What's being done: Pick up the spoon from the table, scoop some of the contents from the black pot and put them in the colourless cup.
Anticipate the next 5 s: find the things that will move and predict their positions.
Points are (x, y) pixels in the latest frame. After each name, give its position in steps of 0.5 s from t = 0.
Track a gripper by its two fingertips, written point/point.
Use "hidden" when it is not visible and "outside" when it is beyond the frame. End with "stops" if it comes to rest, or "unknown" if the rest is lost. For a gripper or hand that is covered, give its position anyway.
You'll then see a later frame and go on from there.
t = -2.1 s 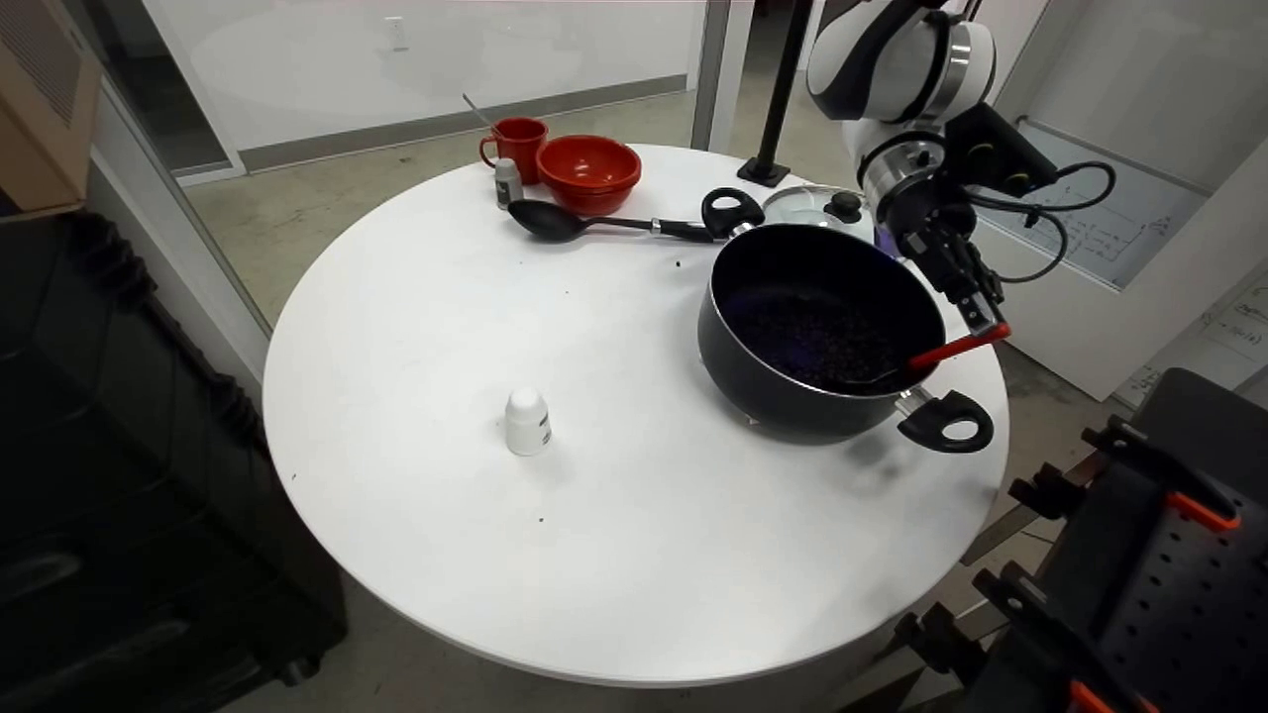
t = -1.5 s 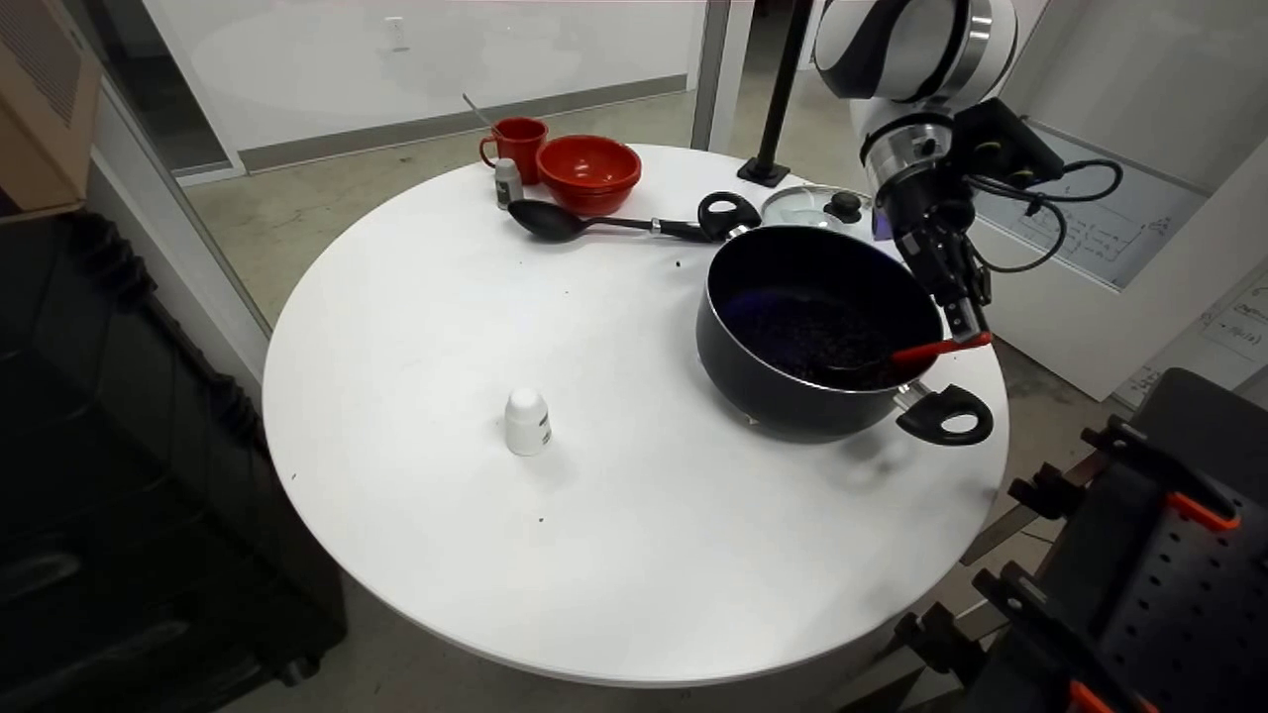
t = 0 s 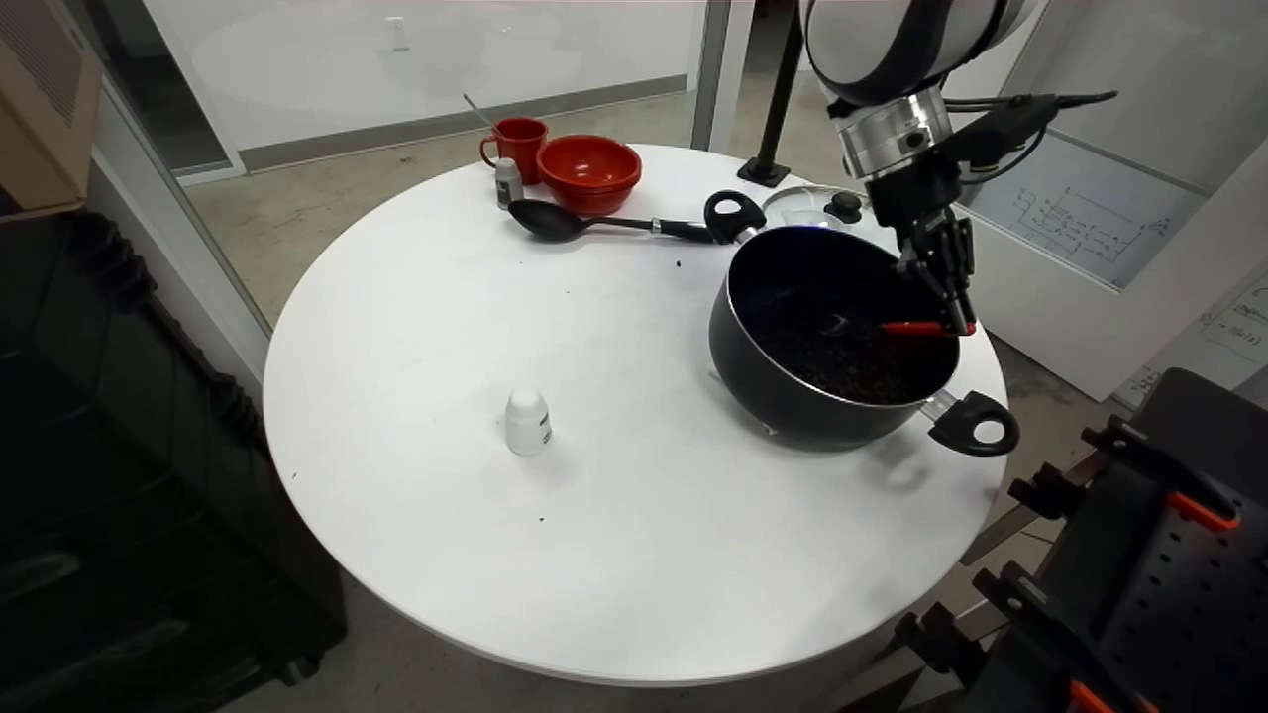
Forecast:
metal spoon with red handle: (886, 327) (873, 318) (861, 308) (850, 295) (844, 277) (860, 244) (889, 216) (900, 201) (912, 186) (906, 194) (898, 205)
gripper: (967, 324)/(960, 332) (961, 322)/(954, 331) (936, 325)/(930, 335) (931, 324)/(925, 334) (926, 293)/(920, 303) (941, 263)/(934, 272) (986, 238)/(979, 245) (1021, 207)/(1013, 212) (1000, 199)/(991, 204) (967, 227)/(956, 232) (963, 231)/(951, 235)

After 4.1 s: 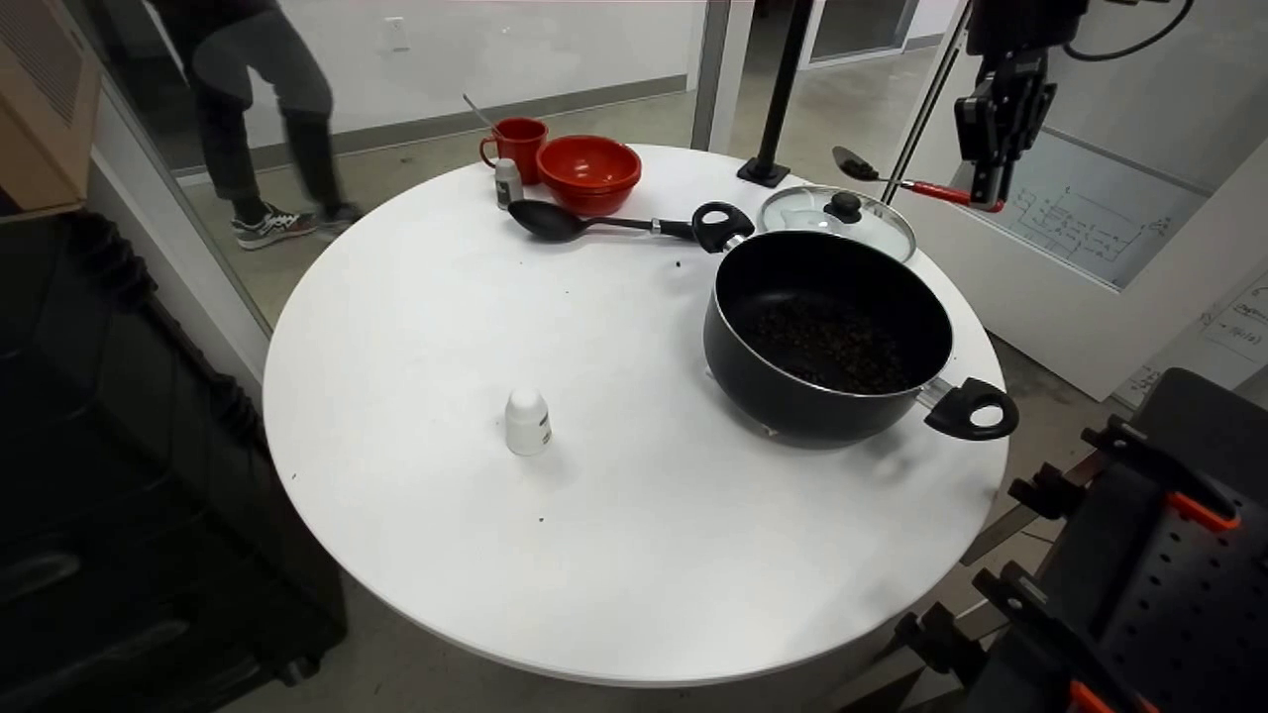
metal spoon with red handle: (913, 184) (905, 195) (896, 207) (890, 215) (887, 214) (886, 217) (890, 219) (899, 215) (903, 203) (905, 196) (906, 193)
gripper: (995, 203)/(985, 207) (965, 229)/(954, 234) (963, 230)/(952, 234) (964, 219)/(952, 222) (962, 211)/(950, 213) (959, 210)/(947, 213) (964, 205)/(952, 207) (974, 196)/(961, 197) (983, 177)/(971, 178) (982, 170)/(968, 170) (984, 164)/(971, 163)

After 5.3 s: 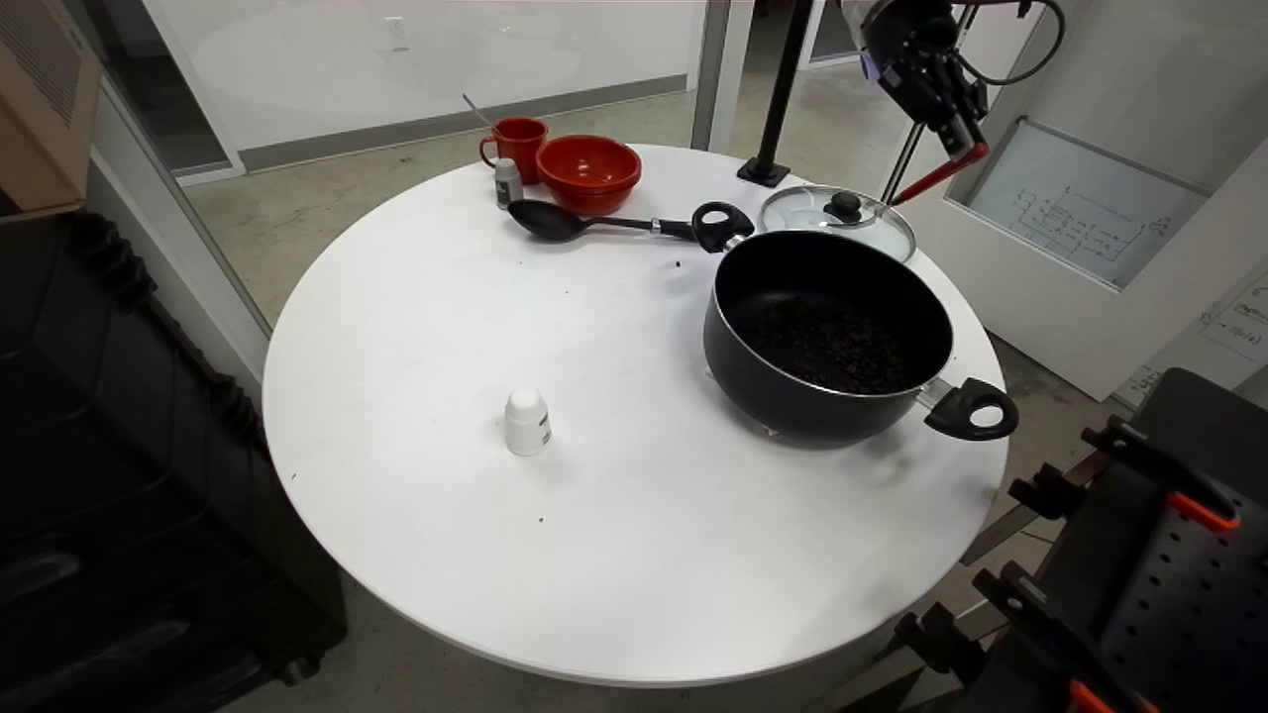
metal spoon with red handle: (907, 192) (866, 156) (819, 120) (752, 117) (709, 173) (734, 289) (770, 418) (786, 487) (852, 493) (867, 489) (868, 489)
gripper: (985, 161)/(972, 160) (957, 155)/(944, 154) (893, 105)/(883, 106) (838, 109)/(830, 114) (793, 159)/(788, 168) (865, 299)/(865, 313) (929, 460)/(935, 483) (873, 495)/(875, 516) (932, 508)/(934, 527) (981, 486)/(987, 539) (1009, 459)/(1020, 544)

